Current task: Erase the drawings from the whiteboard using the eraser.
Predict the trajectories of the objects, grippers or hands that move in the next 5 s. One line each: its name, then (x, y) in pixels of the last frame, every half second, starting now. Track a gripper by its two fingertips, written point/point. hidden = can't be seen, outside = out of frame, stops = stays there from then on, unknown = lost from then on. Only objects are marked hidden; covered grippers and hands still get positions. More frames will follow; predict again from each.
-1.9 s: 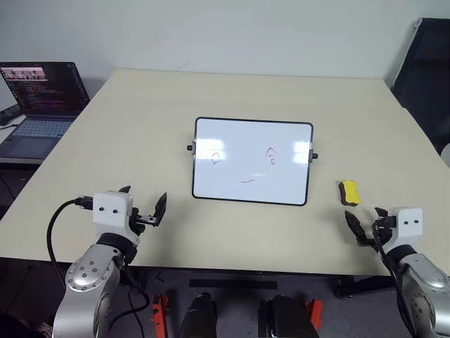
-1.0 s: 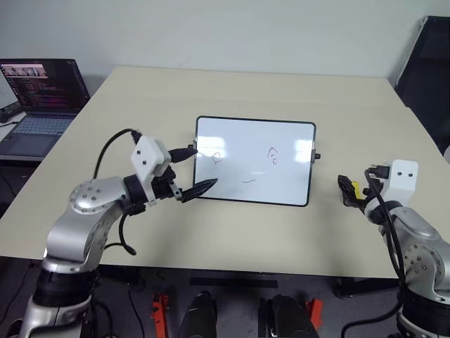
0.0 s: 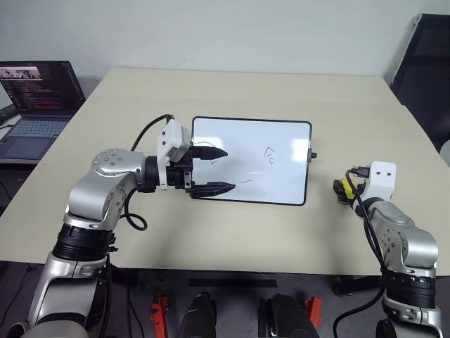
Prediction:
yellow and black eraser: (349, 192) (350, 192) (327, 173) (282, 149) (269, 166) (276, 158) (278, 152) (279, 159) (263, 178) (245, 184) (257, 181)
left gripper: (228, 154)/(236, 186) (226, 157)/(235, 189) (211, 164)/(222, 192) (203, 165)/(217, 191) (203, 168)/(217, 194) (204, 170)/(218, 195) (204, 171)/(218, 197) (193, 177)/(207, 202) (174, 189)/(190, 213) (170, 193)/(186, 217) (175, 189)/(191, 215)
right gripper: (335, 180)/(361, 183) (339, 183)/(359, 184) (315, 167)/(334, 164) (274, 150)/(288, 141) (263, 170)/(275, 159) (270, 162)/(282, 151) (272, 156)/(284, 145) (273, 162)/(285, 151) (256, 182)/(265, 169) (239, 191)/(244, 176) (251, 188)/(255, 172)

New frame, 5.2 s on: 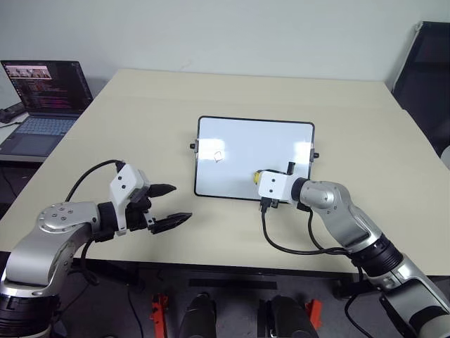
yellow and black eraser: (265, 180) (247, 174) (228, 169) (214, 156) (212, 159) (212, 165) hidden hidden hidden (241, 158) (268, 161)
left gripper: (176, 188)/(193, 214) (166, 187)/(185, 210) (154, 184)/(175, 204) (149, 181)/(172, 200) (152, 182)/(174, 202) (154, 183)/(176, 203) (155, 182)/(177, 202) (156, 182)/(177, 202) (158, 181)/(180, 202) (164, 177)/(184, 199) (188, 170)/(206, 195)
right gripper: (259, 187)/(263, 171) (240, 180)/(245, 165) (221, 174)/(228, 159) (208, 163)/(214, 148) (208, 166)/(212, 151) (210, 172)/(212, 157) (215, 171)/(217, 155) (219, 169)/(221, 154) (222, 161)/(226, 146) (231, 162)/(237, 148) (258, 162)/(270, 151)

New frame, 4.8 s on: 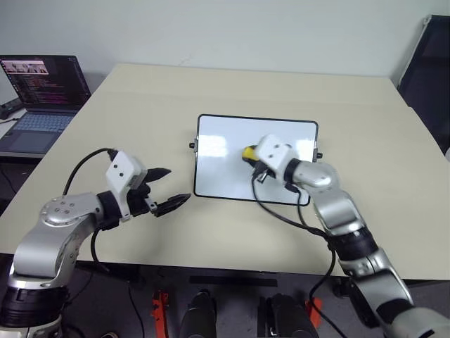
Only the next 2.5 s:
yellow and black eraser: (253, 156) (290, 168) (327, 179) (356, 189) stops
left gripper: (172, 170)/(191, 194) (213, 169)/(227, 197) (255, 168)/(263, 200) (283, 168)/(286, 201) (189, 159)/(212, 175) (133, 166)/(167, 172)
right gripper: (244, 159)/(255, 146) (279, 166)/(294, 159) (315, 174)/(334, 171) (341, 175)/(368, 177) (331, 173)/(362, 169) (335, 175)/(367, 172)

